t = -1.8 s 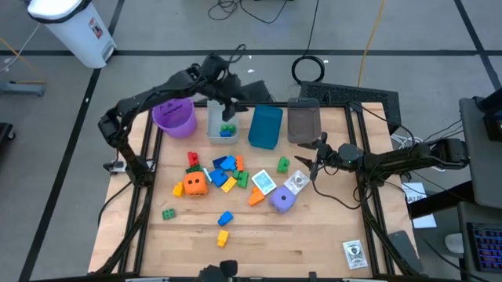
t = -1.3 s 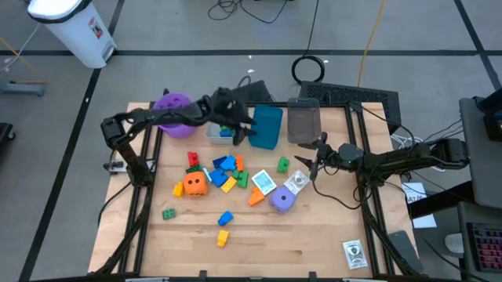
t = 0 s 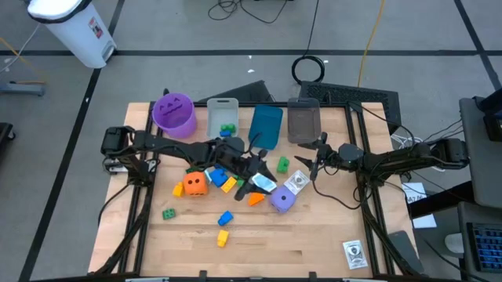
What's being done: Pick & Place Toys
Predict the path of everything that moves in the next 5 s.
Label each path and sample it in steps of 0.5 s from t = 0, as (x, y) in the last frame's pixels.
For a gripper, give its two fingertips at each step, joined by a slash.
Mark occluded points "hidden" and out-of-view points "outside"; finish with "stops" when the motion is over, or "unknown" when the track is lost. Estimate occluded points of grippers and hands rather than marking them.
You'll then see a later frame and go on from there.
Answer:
green toy block: (283, 164) (283, 164) (283, 164) (283, 164) (283, 164) (283, 164) (283, 164) (283, 164) (282, 164) (276, 153) (270, 142)
robot's left gripper: (277, 182)/(271, 194) (279, 156)/(276, 168) (278, 116)/(279, 129) (274, 107)/(277, 119) (266, 113)/(266, 124) (244, 126)/(243, 137) (243, 137)/(241, 149) (244, 143)/(242, 154) (244, 143)/(241, 155) (244, 141)/(242, 153) (246, 137)/(246, 150)
robot's right gripper: (294, 156)/(297, 146) (294, 156)/(297, 145) (294, 155)/(297, 144) (297, 142)/(302, 132) (284, 135)/(289, 125) (277, 141)/(279, 130) (283, 159)/(279, 149) (286, 166)/(280, 158) (284, 166)/(278, 159) (282, 156)/(278, 151) (270, 140)/(270, 132)

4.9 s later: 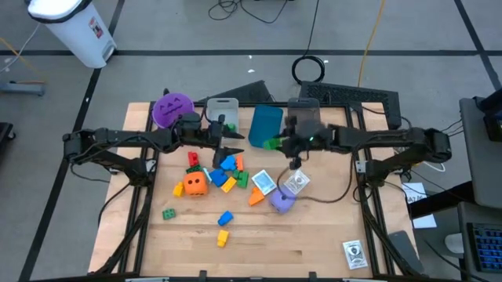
green toy block: (271, 144) (262, 136) (256, 134) (256, 133) (245, 123) (226, 107) (222, 114) (217, 122) (215, 127) (215, 126) hidden
robot's left gripper: (245, 138)/(244, 150) (249, 127)/(250, 141) (261, 125)/(262, 139) (267, 125)/(267, 137) (265, 124)/(265, 133) (237, 99)/(239, 106) (231, 106)/(233, 112) (224, 122)/(226, 128) (225, 121)/(226, 126) (227, 102)/(228, 109) (246, 115)/(246, 123)
robot's right gripper: (272, 145)/(272, 137) (263, 135)/(263, 128) (256, 140)/(256, 132) (256, 141)/(256, 132) (259, 137)/(258, 127) (275, 133)/(275, 123) (278, 145)/(278, 136) (281, 151)/(281, 143) (281, 151)/(281, 143) (280, 157)/(280, 149) (286, 155)/(287, 147)

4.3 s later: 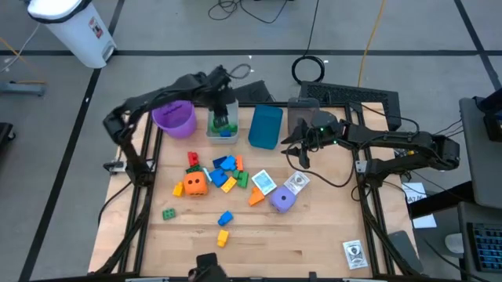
robot's left gripper: (227, 108)/(228, 115) (236, 109)/(236, 117) (253, 112)/(255, 121) (263, 120)/(265, 128) (260, 120)/(261, 130) (248, 132)/(248, 146) (249, 158)/(247, 171) (249, 157)/(247, 170) (249, 157)/(247, 170) (249, 156)/(247, 169) (250, 152)/(247, 165)
robot's right gripper: (281, 152)/(281, 144) (283, 156)/(283, 148) (285, 157)/(287, 149) (284, 160)/(286, 152) (280, 157)/(282, 149) (271, 162)/(271, 154) (271, 177)/(269, 168) (276, 193)/(273, 183) (278, 197)/(275, 188) (278, 202)/(273, 192) (282, 200)/(275, 185)

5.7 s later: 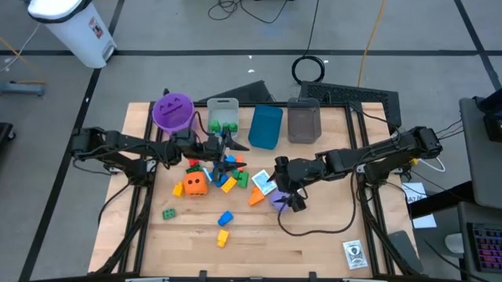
robot's left gripper: (249, 151)/(246, 165) (249, 158)/(245, 172) (246, 160)/(241, 174) stops
robot's right gripper: (274, 201)/(268, 182) (274, 201)/(267, 182) (281, 204)/(271, 183) (285, 206)/(275, 186) (289, 209)/(278, 190) (290, 211)/(281, 192) (289, 212)/(278, 194) (289, 208)/(278, 192) (288, 206)/(278, 190) (287, 201)/(278, 188) (286, 200)/(278, 189)

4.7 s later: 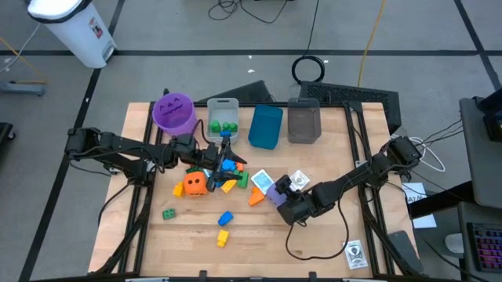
purple foam die: (278, 195) (279, 193) (279, 188) (274, 160) (269, 124) (268, 121) (267, 118) (267, 120) (267, 125) stops
robot's right gripper: (286, 201)/(278, 188) (286, 200)/(278, 188) (285, 196)/(278, 184) (279, 170)/(274, 158) (274, 129)/(272, 117) (272, 125)/(270, 113) (269, 125)/(268, 115) (269, 124)/(269, 114) (268, 126)/(268, 116) (268, 139)/(267, 132) (268, 136)/(268, 133)

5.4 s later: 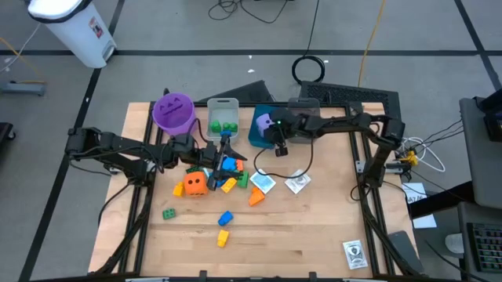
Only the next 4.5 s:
robot's left gripper: (247, 160)/(243, 174) (247, 160)/(243, 175) (247, 160)/(243, 175) (247, 160)/(243, 175) (247, 160)/(243, 175) (248, 157)/(245, 172) (244, 133)/(247, 146) (249, 111)/(253, 122) (264, 116)/(266, 128) (264, 132)/(263, 144)
robot's right gripper: (265, 137)/(265, 135) (264, 128)/(264, 127) (264, 129)/(264, 126) (264, 132)/(264, 123) (259, 135)/(259, 124) (265, 146)/(265, 135) (290, 166)/(290, 156) (294, 161)/(295, 152) (294, 162)/(295, 152) (291, 170)/(291, 162)

